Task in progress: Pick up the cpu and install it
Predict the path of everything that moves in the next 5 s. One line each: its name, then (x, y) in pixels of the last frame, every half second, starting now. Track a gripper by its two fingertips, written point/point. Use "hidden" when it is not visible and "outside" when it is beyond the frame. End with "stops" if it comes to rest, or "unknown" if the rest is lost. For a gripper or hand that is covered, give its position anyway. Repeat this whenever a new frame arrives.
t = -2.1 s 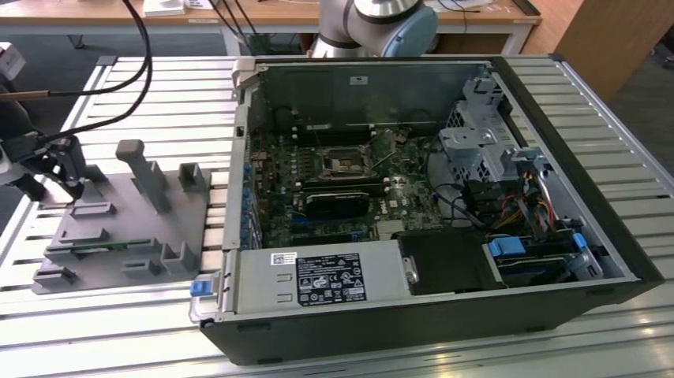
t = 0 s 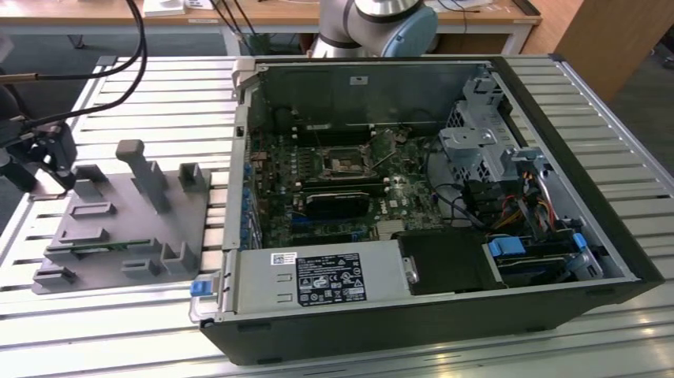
square silver CPU: (47, 187) (45, 186) (43, 184) (41, 181) (39, 178) (38, 177) (37, 176) (36, 175) (35, 173) stops
gripper: (73, 199)/(38, 201) (71, 198)/(37, 200) (70, 196)/(35, 198) (68, 194)/(32, 196) (66, 192)/(31, 194) (65, 191)/(29, 193) (64, 189)/(28, 191) (63, 189)/(27, 191) (62, 187)/(26, 189) stops

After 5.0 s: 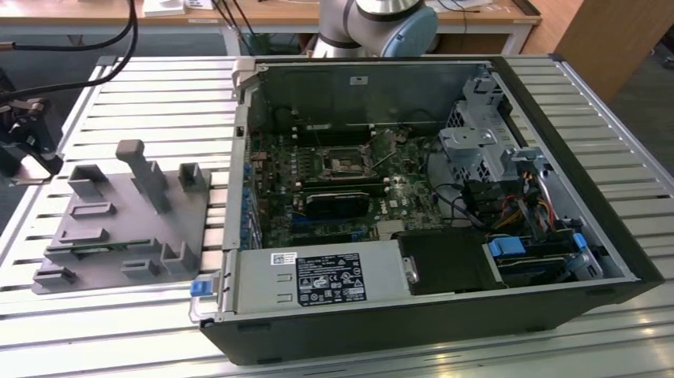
square silver CPU: (32, 170) (27, 165) (22, 159) (17, 153) (14, 150) (11, 146) (8, 143) (5, 138) (2, 132) (0, 129) hidden
gripper: (59, 185)/(23, 187) (56, 179)/(19, 181) (50, 173)/(12, 175) (47, 168)/(8, 170) (44, 165)/(5, 167) (42, 163)/(3, 165) (39, 159)/outside (35, 154)/outside (31, 150)/outside (24, 142)/outside (13, 129)/outside

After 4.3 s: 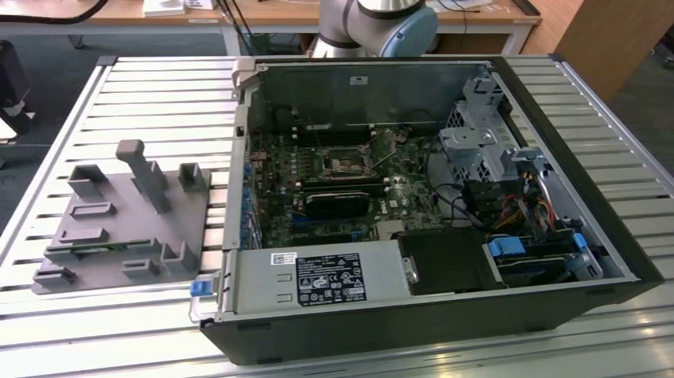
square silver CPU: (0, 129) hidden hidden hidden hidden hidden (5, 84) (18, 84) (34, 84) (47, 84) (55, 84)
gripper: (27, 146)/outside (18, 135)/outside (6, 121)/outside outside outside (19, 105)/outside (39, 105)/outside (57, 104)/(12, 105) (74, 103)/(29, 105) (87, 103)/(43, 104) (97, 102)/(53, 104)

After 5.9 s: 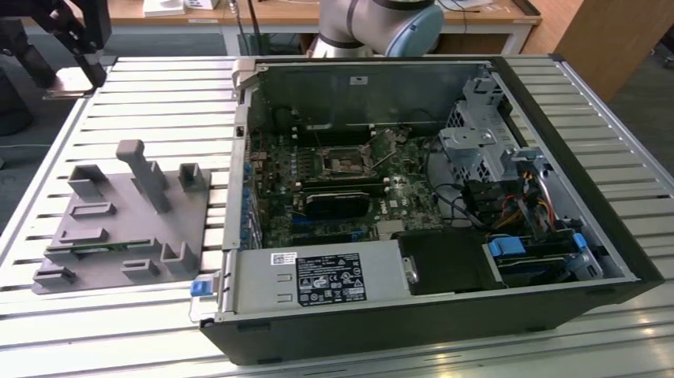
square silver CPU: (69, 83) (75, 83) (82, 83) (91, 82) (101, 82) (111, 81) (117, 81) (123, 81) (128, 81) (138, 80) (147, 80)
gripper: (103, 102)/(60, 103) (108, 102)/(64, 103) (115, 101)/(72, 103) (125, 101)/(82, 102) (135, 100)/(92, 102) (143, 100)/(101, 102) (150, 100)/(108, 101) (155, 100)/(113, 101) (160, 99)/(118, 101) (167, 99)/(125, 100) (176, 99)/(134, 100)

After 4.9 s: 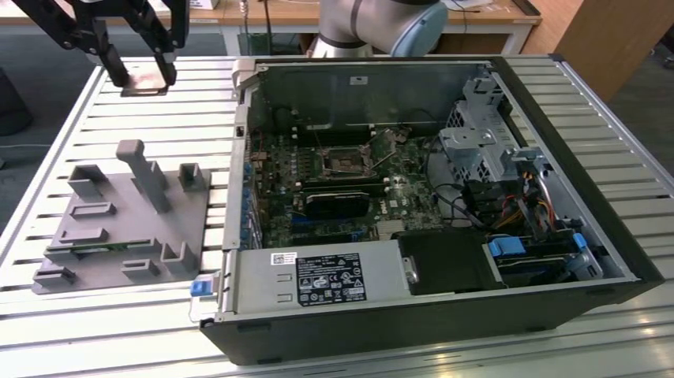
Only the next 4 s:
square silver CPU: (145, 80) (153, 80) (161, 79) (170, 78) (180, 76) (194, 75) (204, 74) (221, 72) (246, 68)
gripper: (174, 99)/(132, 100) (182, 98)/(141, 99) (190, 97)/(149, 99) (199, 96)/(158, 97) (209, 94)/(169, 95) (221, 92)/(181, 93) (233, 90)/(193, 91) (258, 85)/(220, 86) (273, 82)/(235, 83)

